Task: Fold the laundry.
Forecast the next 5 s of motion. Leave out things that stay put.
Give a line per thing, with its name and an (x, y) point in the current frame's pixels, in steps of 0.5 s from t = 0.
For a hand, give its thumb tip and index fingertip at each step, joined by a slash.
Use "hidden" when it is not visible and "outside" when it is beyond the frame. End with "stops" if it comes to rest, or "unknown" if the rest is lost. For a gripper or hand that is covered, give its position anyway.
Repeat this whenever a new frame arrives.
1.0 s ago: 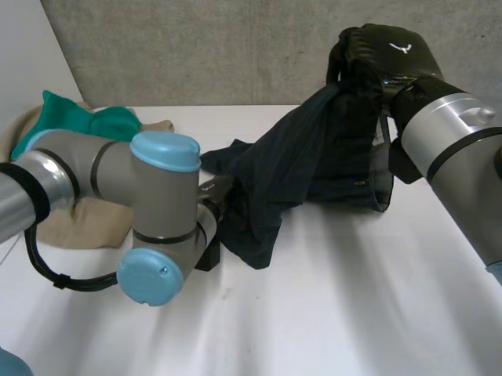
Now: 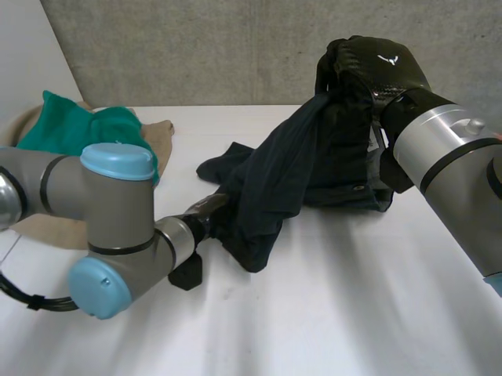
dark navy shorts: (302, 171) (312, 164) (239, 137) (248, 161) (254, 187) (251, 206) (253, 207) (259, 209) (273, 213) (270, 241) (266, 224)
left robot hand: (238, 229)/(249, 204) (275, 213)/(278, 180) (119, 88)/(124, 67) (144, 83)/(150, 63) (160, 89)/(167, 58) (149, 169)/(155, 99) (165, 255)/(171, 189) (204, 268)/(225, 232) (222, 267)/(235, 241) (209, 274)/(223, 252) (203, 245)/(217, 224)
right robot hand: (336, 103)/(319, 94) (325, 104)/(309, 94) (396, 96)/(379, 79) (385, 97)/(375, 76) (373, 105)/(370, 68) (363, 172)/(348, 113) (367, 230)/(340, 195) (379, 197)/(367, 183) (403, 198)/(395, 188) (397, 254)/(384, 244) (383, 250)/(371, 238)

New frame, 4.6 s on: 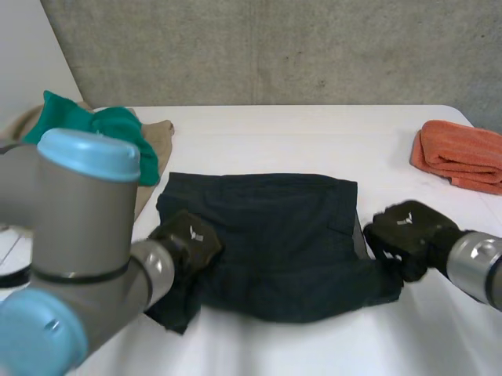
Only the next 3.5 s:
dark navy shorts: (268, 248) (265, 218) (263, 188) (262, 183) (263, 183) (268, 189) (259, 199) (246, 211)
left robot hand: (206, 276)/(220, 255) (203, 238)/(216, 216) (200, 200)/(212, 178) (167, 241)/(182, 208) (175, 246)/(189, 216) (169, 249)/(187, 221) (162, 232)/(179, 207) (156, 208)/(171, 189)
right robot hand: (395, 268)/(380, 258) (381, 245)/(368, 233) (367, 222)/(357, 209) (368, 210)/(359, 199) (371, 208)/(363, 197) (381, 224)/(369, 211) (375, 246)/(363, 230) (364, 270)/(354, 250)

